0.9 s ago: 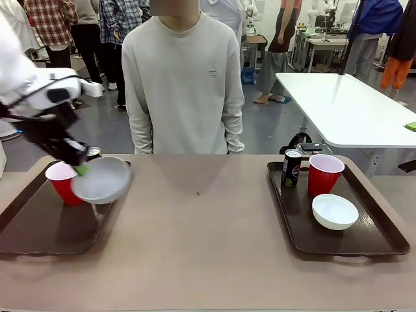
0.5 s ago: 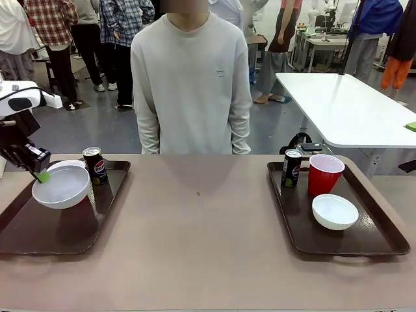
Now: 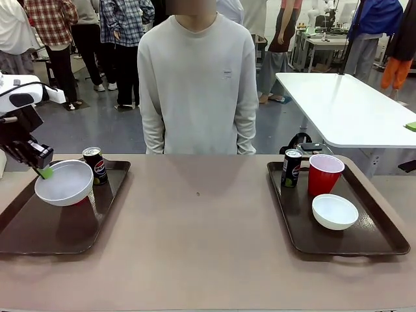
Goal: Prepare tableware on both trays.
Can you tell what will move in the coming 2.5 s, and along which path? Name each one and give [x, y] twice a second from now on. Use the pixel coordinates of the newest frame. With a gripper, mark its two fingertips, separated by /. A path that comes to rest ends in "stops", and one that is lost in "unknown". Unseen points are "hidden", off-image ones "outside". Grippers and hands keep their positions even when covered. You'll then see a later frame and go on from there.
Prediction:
white bowl: [64, 183] [51, 221] [47, 223] stops
robot's left gripper: [46, 176]/[45, 175] [33, 215]/[32, 215] [40, 208]/[24, 204] [44, 196]/[18, 192] [30, 135]/[22, 154] outside

